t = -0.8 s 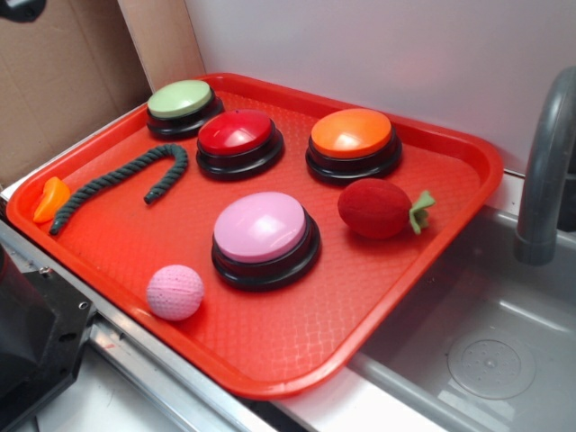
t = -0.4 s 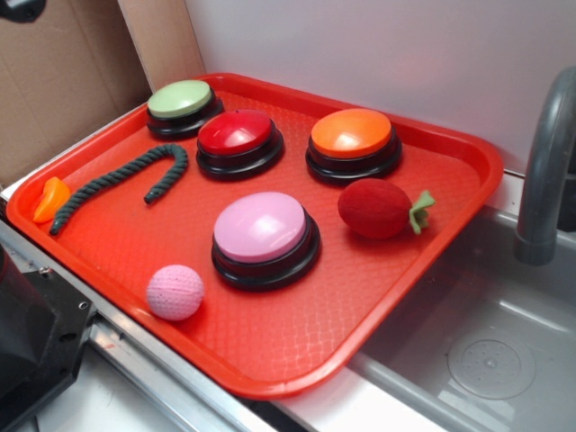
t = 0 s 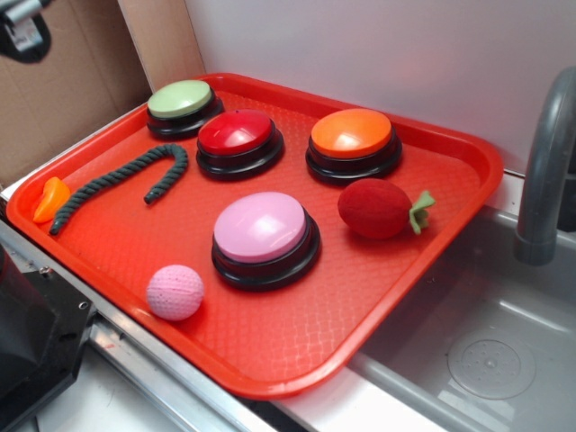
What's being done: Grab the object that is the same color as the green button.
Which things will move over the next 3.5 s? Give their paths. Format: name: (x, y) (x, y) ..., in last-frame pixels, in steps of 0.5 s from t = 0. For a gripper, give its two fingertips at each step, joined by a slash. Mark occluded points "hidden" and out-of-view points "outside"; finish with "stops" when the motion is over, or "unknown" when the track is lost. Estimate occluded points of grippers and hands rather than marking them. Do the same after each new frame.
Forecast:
dark green rope: (128, 171) (128, 171) (128, 171) (128, 172) (129, 165) (131, 149) (133, 132) (135, 119)
robot's right gripper: (7, 46)/(44, 59) (45, 96)/(82, 113) (84, 146)/(116, 167) (93, 174)/(123, 196) (102, 184)/(117, 193) (104, 187)/(115, 192) (97, 144)/(109, 147) (113, 100)/(126, 105)

